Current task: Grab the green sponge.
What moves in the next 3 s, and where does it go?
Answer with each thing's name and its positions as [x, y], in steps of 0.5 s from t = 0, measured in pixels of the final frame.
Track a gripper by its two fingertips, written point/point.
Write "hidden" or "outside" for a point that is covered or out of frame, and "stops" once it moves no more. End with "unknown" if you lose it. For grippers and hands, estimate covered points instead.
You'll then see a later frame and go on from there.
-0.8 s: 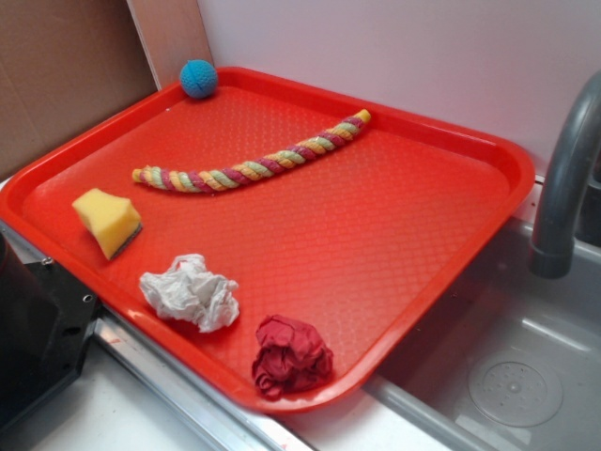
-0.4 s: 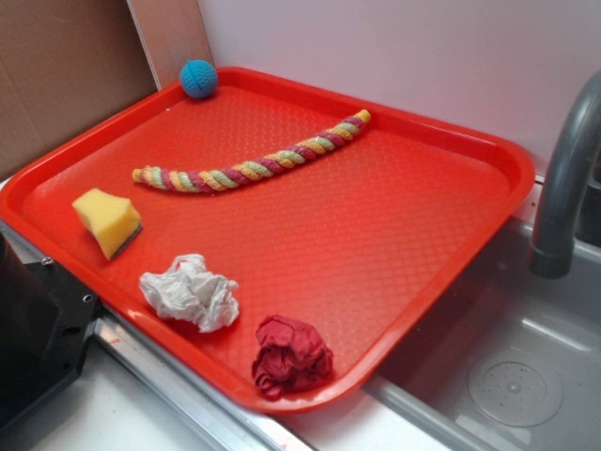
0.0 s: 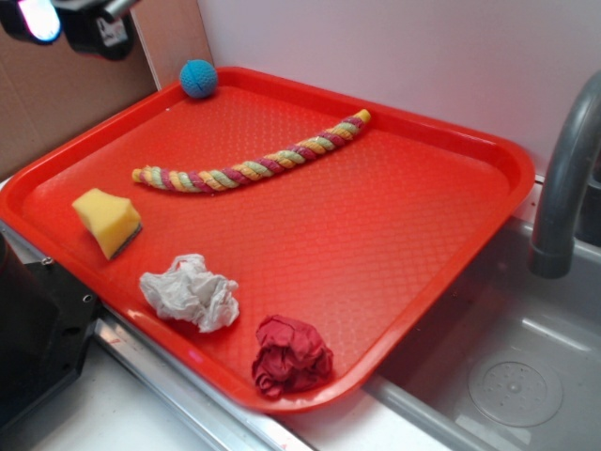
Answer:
yellow sponge with green scouring pad: [108, 222] [108, 222] [108, 223] [107, 227] [107, 231] [95, 110] [87, 38]
robot's right gripper: [48, 44]/[106, 54] [54, 131]/[129, 123] [56, 194]/[127, 169] [86, 238]/[152, 221] [94, 234]/[133, 227] [101, 114]/[130, 116] [130, 11]/[158, 14]

